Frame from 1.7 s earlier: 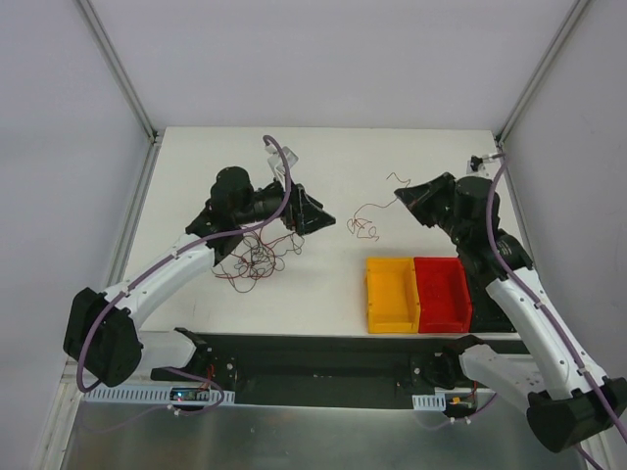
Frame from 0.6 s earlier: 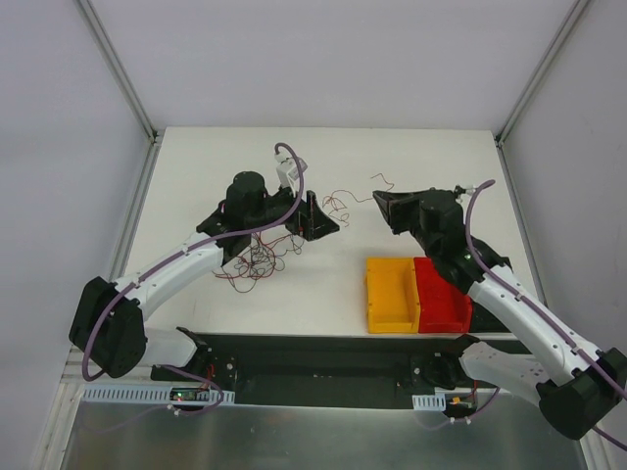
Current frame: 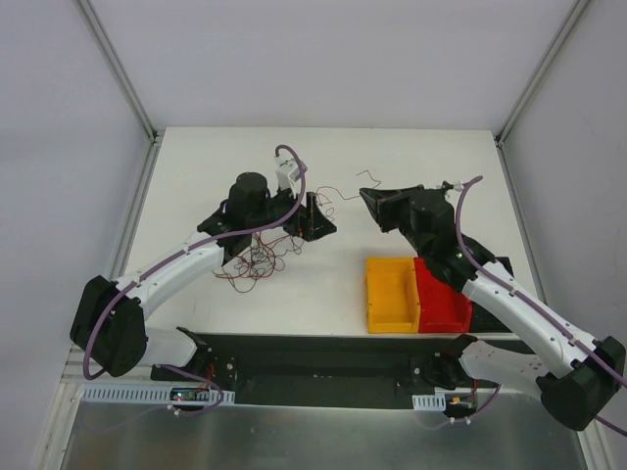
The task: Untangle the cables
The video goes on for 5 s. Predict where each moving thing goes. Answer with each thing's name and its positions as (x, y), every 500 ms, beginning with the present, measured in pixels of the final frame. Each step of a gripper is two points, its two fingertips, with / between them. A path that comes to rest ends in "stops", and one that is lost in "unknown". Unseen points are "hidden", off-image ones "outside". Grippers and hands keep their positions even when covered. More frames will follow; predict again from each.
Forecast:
thin red wire: (333, 197) (337, 192) (341, 186) (406, 188) (434, 196) (475, 201) (487, 212) (473, 223) (473, 237) (464, 253) (455, 264)
robot's left gripper: (319, 216)/(336, 227) (318, 211)/(328, 217) (320, 212)/(320, 212) (311, 212)/(312, 212) (307, 209)/(308, 209) (332, 223)/(344, 235) (327, 225)/(340, 236) (321, 217)/(336, 230) (319, 216)/(335, 229) stops
robot's right gripper: (362, 190)/(362, 190) (350, 191)/(350, 191) (376, 174)/(376, 174) (513, 161)/(513, 161) (543, 193)/(543, 193) (570, 144)/(570, 144) (551, 175)/(551, 175) (527, 171)/(527, 171) (515, 206)/(515, 206) (533, 204)/(533, 204) (495, 240)/(495, 240)

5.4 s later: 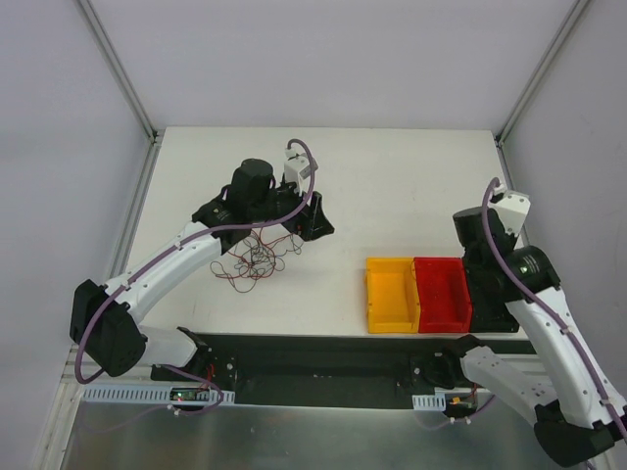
thin red wire: (449, 279) (443, 284) (421, 284) (427, 284) (427, 284) (427, 284) (427, 284) (427, 284) (429, 285) (436, 289) (443, 295)
robot's right gripper: (489, 252)/(489, 252) (504, 266)/(504, 266) (436, 289)/(436, 289) (435, 276)/(449, 283) (405, 268)/(426, 271) (396, 273)/(404, 272) (398, 267)/(402, 267) (399, 275)/(402, 275) (395, 276)/(401, 276) (411, 268)/(411, 268) (434, 288)/(434, 288)

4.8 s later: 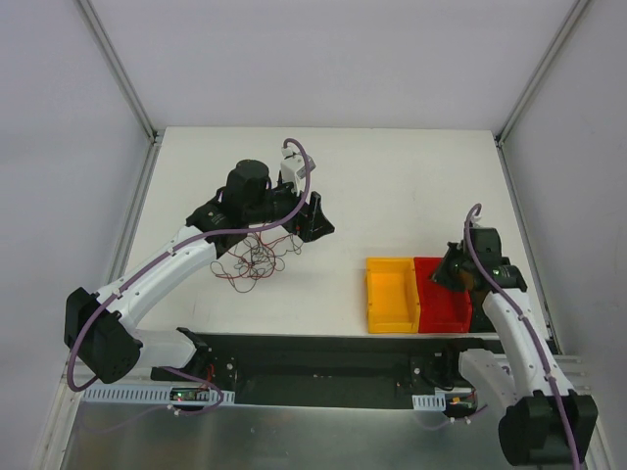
thick red cable: (259, 253) (259, 253) (259, 253) (259, 253) (259, 253) (260, 253) (265, 258) (277, 250) (284, 233) (320, 235) (324, 235)
tangled black wire: (258, 258) (258, 258) (258, 258) (258, 258) (258, 258) (259, 257) (270, 248) (287, 232) (302, 215) (338, 217) (340, 223)
robot's left gripper: (315, 210)/(335, 227) (314, 209)/(335, 226) (310, 204)/(332, 222) (302, 197)/(327, 216) (241, 210)/(266, 204) (248, 241)/(268, 233) (269, 246)/(278, 237) (259, 249)/(267, 239) (243, 233)/(254, 220) (287, 215)/(302, 214) (284, 218)/(304, 210)
robot's right gripper: (430, 277)/(430, 277) (431, 287)/(436, 291) (434, 273)/(446, 280) (424, 255)/(442, 266) (318, 229)/(339, 226) (288, 239)/(296, 236) (299, 244)/(299, 244) (359, 133)/(359, 133) (371, 103)/(371, 103) (357, 103)/(357, 103) (353, 155)/(353, 155)

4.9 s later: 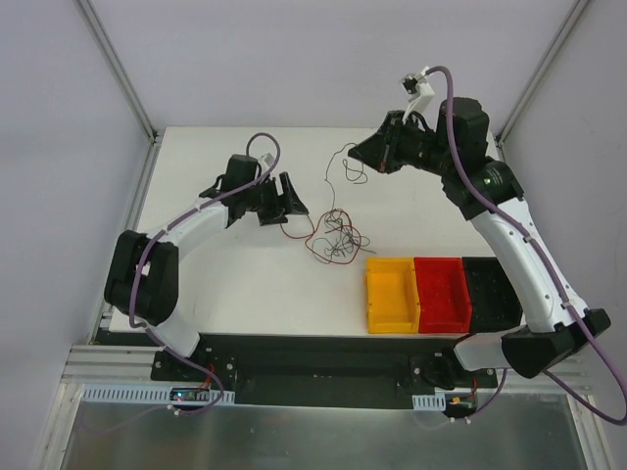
thick red cable: (324, 235) (324, 235) (326, 233) (324, 233) (294, 206) (278, 173) (280, 145) (285, 145) (293, 174) (294, 180) (296, 183)
tangled black wire: (340, 222) (343, 228) (345, 231) (345, 232) (323, 237) (304, 241) (299, 243) (299, 245) stops
robot's left gripper: (288, 217)/(307, 209) (285, 233)/(300, 224) (301, 250)/(310, 239) (311, 243)/(313, 240) (291, 218)/(291, 218) (271, 174)/(272, 174) (268, 133)/(269, 133) (264, 106)/(265, 106) (272, 124)/(273, 125) (277, 138)/(277, 138) (278, 140)/(279, 140)
robot's right gripper: (350, 151)/(350, 151) (364, 178)/(364, 178) (370, 191)/(370, 191) (368, 197)/(368, 197) (342, 211)/(343, 211) (323, 211)/(337, 208) (298, 212)/(317, 202) (311, 211)/(333, 197) (306, 166)/(332, 138) (310, 176)/(337, 152) (313, 158)/(343, 137)

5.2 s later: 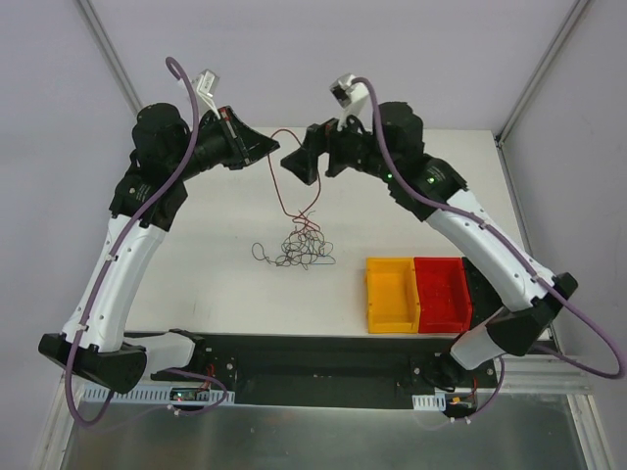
thick red cable: (297, 186) (302, 184) (307, 182) (320, 182) (346, 186) (339, 205) (332, 220) (323, 238) (312, 255) (301, 273) (307, 271)
robot's left gripper: (279, 142)/(279, 142) (276, 144)/(276, 144) (254, 152)/(273, 144) (257, 232)/(279, 223) (294, 213)/(309, 225) (342, 207)/(342, 236) (348, 223)/(350, 231) (348, 234)/(348, 235) (328, 248)/(328, 248) (320, 266)/(320, 267) (316, 272)/(316, 272)
robot's right gripper: (282, 161)/(310, 144) (268, 170)/(289, 159) (281, 173)/(281, 173) (308, 149)/(308, 149) (344, 153)/(344, 153) (333, 171)/(333, 171) (336, 172)/(336, 172) (349, 175)/(359, 182) (372, 229)/(393, 207) (323, 275)/(329, 239) (321, 255)/(322, 254)

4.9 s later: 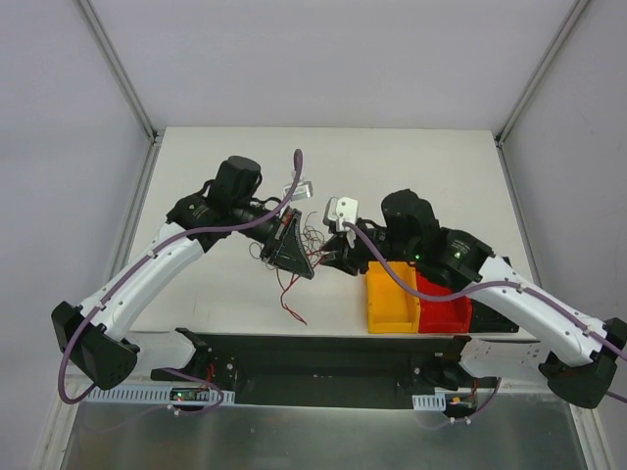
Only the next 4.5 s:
thick red cable: (298, 274) (366, 250) (433, 241) (467, 253) (450, 271) (445, 296) (439, 282) stops
robot's left gripper: (316, 272)/(316, 273) (303, 226)/(312, 250) (276, 190)/(303, 212) (271, 193)/(299, 216) (273, 194)/(300, 217) (274, 195)/(301, 218) (275, 197)/(302, 219) (279, 199)/(305, 221) stops
robot's right gripper: (320, 260)/(322, 250) (343, 241)/(343, 241) (477, 236)/(477, 236) (475, 248)/(475, 248) (464, 271)/(464, 271) (452, 307)/(452, 307) (444, 283)/(444, 283) (437, 274)/(443, 277) (433, 266)/(459, 277) (437, 256)/(447, 259)

